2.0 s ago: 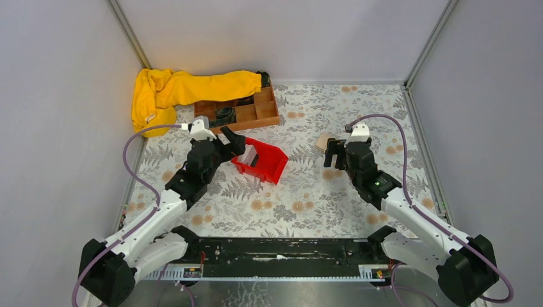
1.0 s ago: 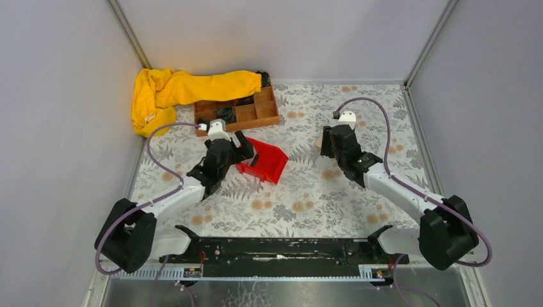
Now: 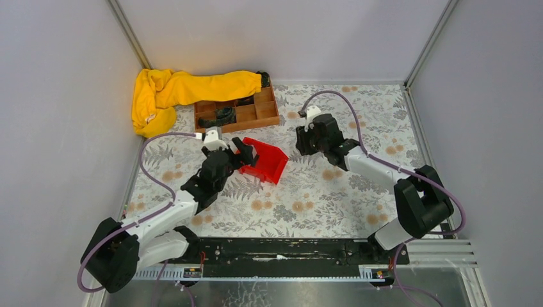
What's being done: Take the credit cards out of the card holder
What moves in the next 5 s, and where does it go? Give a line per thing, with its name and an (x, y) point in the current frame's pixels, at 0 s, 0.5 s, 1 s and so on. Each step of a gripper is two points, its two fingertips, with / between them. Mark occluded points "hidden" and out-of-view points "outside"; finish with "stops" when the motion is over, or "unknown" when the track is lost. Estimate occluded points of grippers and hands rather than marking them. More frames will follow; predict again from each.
red plastic bin: (260, 160) (260, 160) (260, 160) (260, 160) (260, 160) (259, 157) (260, 151) (261, 148) stops
robot's left gripper: (231, 151)/(251, 146) (226, 149)/(247, 143) (223, 151)/(244, 145) (223, 151)/(244, 145) (222, 152)/(244, 146) (222, 154)/(243, 148) (222, 155)/(244, 149) (221, 156)/(243, 151) stops
robot's right gripper: (297, 144)/(304, 140) (273, 143)/(280, 136) (264, 148)/(270, 140) (264, 148)/(269, 141) (267, 146)/(268, 144) (268, 143)/(269, 143) (273, 138)/(274, 138) (274, 136)/(275, 136) (273, 135)/(273, 135) (269, 136)/(273, 133) (266, 135)/(281, 128)

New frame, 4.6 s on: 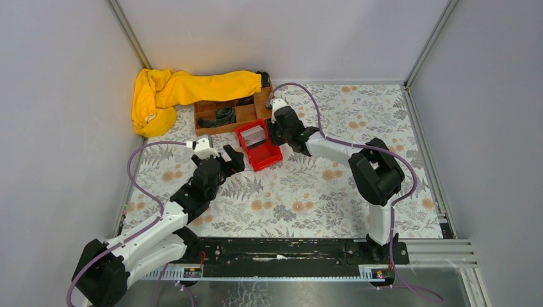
beige card holder with blue sleeves: (331, 145) (331, 145) (331, 145) (331, 145) (331, 145) (330, 152) (328, 159) hidden hidden (307, 175) (306, 176)
robot's left gripper: (221, 159)/(242, 153) (221, 159)/(243, 154) (235, 162)/(257, 160) (252, 162)/(274, 163) (250, 161)/(273, 162) (249, 160)/(271, 161) (248, 162)/(271, 162) (251, 164)/(273, 164) (252, 164)/(274, 165) (248, 166)/(269, 165) (250, 161)/(272, 161)
robot's right gripper: (268, 135)/(274, 132) (269, 133)/(288, 125) (328, 118)/(342, 119) (331, 136)/(331, 136) (324, 137)/(336, 138) (329, 143)/(329, 143) (330, 158)/(330, 158) (326, 150)/(326, 150) (301, 159)/(301, 159) (273, 190)/(285, 183) (295, 157)/(308, 153)

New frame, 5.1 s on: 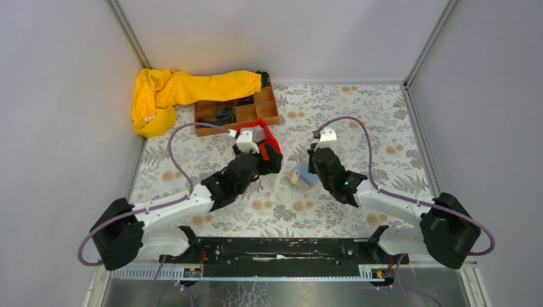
beige card holder with blue sleeves: (305, 176) (305, 176) (300, 181) (297, 182) (296, 181) (296, 180) (295, 180) (294, 180) (293, 181) (290, 185) (285, 188)
robot's left gripper: (260, 155)/(281, 155) (267, 158)/(287, 160) (270, 160)/(289, 162) (285, 165)/(289, 165) (295, 204)/(300, 206) (282, 203)/(289, 205) (295, 201)/(311, 206) (284, 184)/(300, 184) (282, 190)/(298, 190) (270, 192)/(286, 192) (265, 194)/(281, 195)
robot's right gripper: (311, 154)/(312, 153) (305, 170)/(305, 170) (287, 180)/(287, 180) (301, 165)/(303, 165) (306, 168)/(309, 167) (306, 168)/(308, 168) (307, 169)/(307, 169) (309, 168)/(309, 168) (307, 170)/(307, 170) (310, 187)/(310, 187) (297, 184)/(306, 181)

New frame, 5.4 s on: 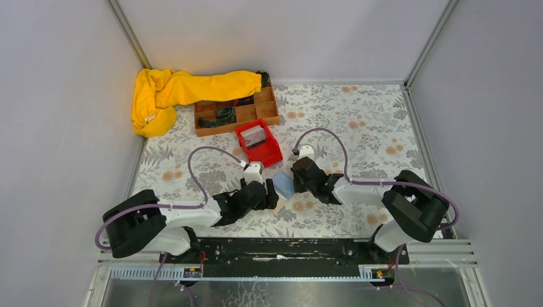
robot's left gripper: (262, 196)/(278, 197) (255, 195)/(276, 196) (262, 192)/(272, 192) (263, 197)/(263, 197) (260, 199)/(260, 199) (260, 200)/(260, 200) (262, 196)/(264, 196) (264, 191)/(271, 192) (273, 206)/(273, 206) stops
robot's right gripper: (294, 181)/(294, 181) (301, 194)/(301, 194) (300, 185)/(300, 185) (280, 169)/(280, 169) (276, 168)/(276, 168) (284, 172)/(284, 172) (295, 178)/(295, 178) (296, 170)/(296, 170) (304, 186)/(307, 185) stops

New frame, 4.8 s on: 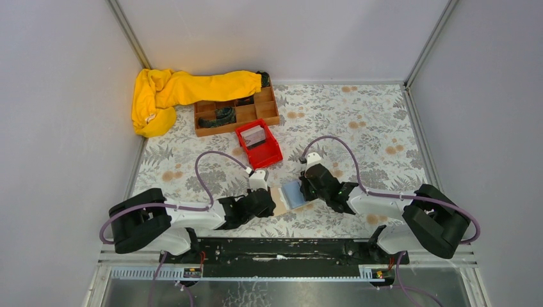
robot's left gripper: (274, 205)/(274, 205) (274, 205)/(274, 205) (274, 205)/(274, 205) (275, 205)/(275, 205) (275, 204)/(275, 204) (272, 203)/(273, 203) (267, 199)/(272, 199) (263, 200)/(268, 200) (267, 203)/(267, 203) (269, 199)/(273, 199) (281, 209)/(281, 209)
robot's right gripper: (302, 188)/(302, 188) (306, 188)/(306, 188) (304, 190)/(304, 190) (303, 191)/(303, 191) (301, 191)/(301, 191) (293, 192)/(293, 192) (287, 194)/(287, 194) (288, 194)/(288, 194) (289, 200)/(295, 197) stops

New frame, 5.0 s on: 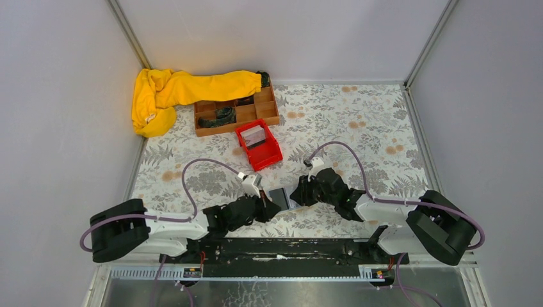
robot's right gripper: (290, 196)/(294, 194) (290, 196)/(293, 194) (289, 197)/(292, 195) (286, 200)/(291, 197) (284, 199)/(288, 197) (283, 200)/(287, 198) (283, 199)/(287, 196) (281, 198)/(285, 195) (280, 198)/(284, 195) (283, 203)/(287, 201) (283, 210)/(287, 207)

